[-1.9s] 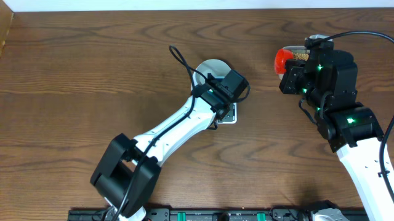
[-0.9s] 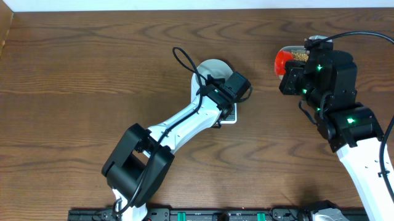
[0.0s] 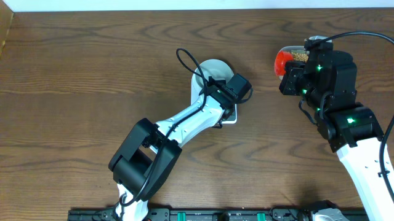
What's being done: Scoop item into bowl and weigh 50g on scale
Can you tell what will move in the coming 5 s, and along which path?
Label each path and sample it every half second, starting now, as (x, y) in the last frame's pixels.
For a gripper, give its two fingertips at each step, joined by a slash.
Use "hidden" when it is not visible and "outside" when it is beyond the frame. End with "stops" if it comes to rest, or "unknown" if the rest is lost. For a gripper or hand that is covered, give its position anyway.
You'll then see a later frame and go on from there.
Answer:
robot's left gripper: (216, 112)/(217, 112) (217, 112)/(218, 112) (216, 112)/(217, 112) (216, 112)/(217, 112) (216, 112)/(217, 112) (216, 112)/(217, 112) (216, 112)/(217, 112) (216, 112)/(217, 112) (215, 113)/(216, 113) (209, 109)/(211, 109) (169, 103)/(202, 109)

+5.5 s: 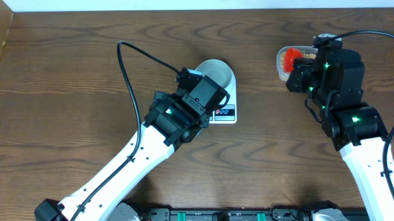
red scoop: (294, 61) (293, 63) (291, 65) (289, 67) stops
robot's left gripper: (163, 100)/(197, 107) (163, 100)/(197, 107) (163, 100)/(196, 107) (163, 100)/(196, 107) (163, 100)/(196, 107) (163, 100)/(196, 107) (166, 96)/(198, 105) (168, 85)/(197, 99) (175, 80)/(202, 97) (176, 83)/(202, 99) (171, 83)/(195, 99)
robot's right gripper: (295, 61)/(295, 61) (294, 64)/(294, 64) (290, 70)/(290, 70) stops

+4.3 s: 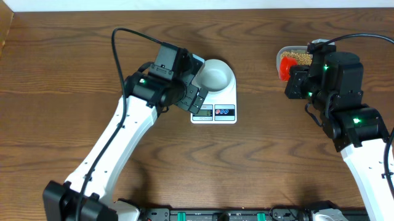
red scoop: (289, 68) (289, 68) (289, 68) (289, 68) (289, 68) (289, 70) (289, 70) (295, 69) (302, 69) (309, 65) (316, 62)
robot's left gripper: (176, 82)/(202, 98) (177, 83)/(202, 100) (171, 82)/(194, 98) (165, 74)/(191, 92) (165, 76)/(190, 94) (166, 79)/(191, 97) (176, 77)/(199, 96) stops
robot's right gripper: (291, 69)/(291, 69) (291, 68)/(291, 68) (291, 68)/(291, 68) (291, 68)/(291, 68) (291, 68)/(291, 68) (291, 70)/(291, 70) (291, 70)/(291, 70) (291, 70)/(291, 70) (306, 65)/(306, 65) (313, 44)/(313, 44) (320, 50)/(320, 50)

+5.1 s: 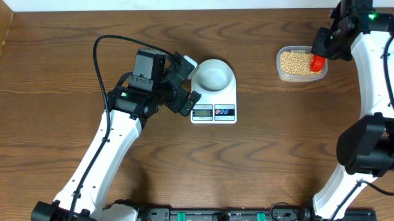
red scoop: (318, 61) (315, 63) (312, 64) (306, 63) (302, 61) (304, 61) (306, 61) (305, 55) (300, 51) (277, 51) (245, 53)
robot's right gripper: (320, 52)/(320, 52) (318, 54)/(318, 54) (313, 56)/(313, 56) (304, 56)/(304, 56) (306, 53)/(306, 53) (312, 54)/(312, 54) (321, 57)/(321, 57) (321, 52)/(321, 52) (319, 48)/(319, 48) (292, 46)/(292, 46) (255, 46)/(255, 46)

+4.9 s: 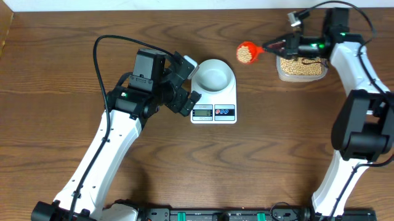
red scoop: (249, 52) (230, 58) (217, 63) (215, 65) (218, 66) (220, 67) (219, 69) (215, 70) (222, 68) (259, 59) (297, 55)
robot's right gripper: (262, 46)/(262, 46) (236, 52)/(236, 52) (227, 55)/(227, 55) (222, 57)/(222, 57) (225, 59)/(225, 59) (221, 63)/(221, 63) (217, 65)/(217, 65) (216, 64)/(216, 64) (218, 56)/(218, 56) (256, 39)/(256, 39) (303, 42)/(303, 42)

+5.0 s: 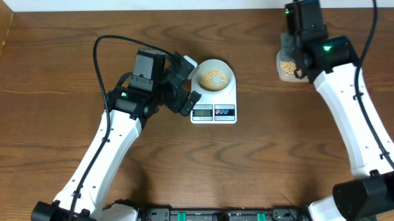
red scoop: (297, 55) (296, 61) (300, 65) (309, 67) (310, 67) (305, 66) (300, 65) (299, 62) (300, 60) (305, 54) (305, 50)
robot's right gripper: (303, 42)/(303, 42) (306, 57)/(306, 57) (303, 59)/(303, 59) (312, 58)/(312, 58) (308, 63)/(308, 63) (298, 63)/(298, 63) (298, 61)/(298, 61) (304, 59)/(304, 59) (309, 57)/(309, 57) (317, 53)/(317, 53) (318, 49)/(318, 49)

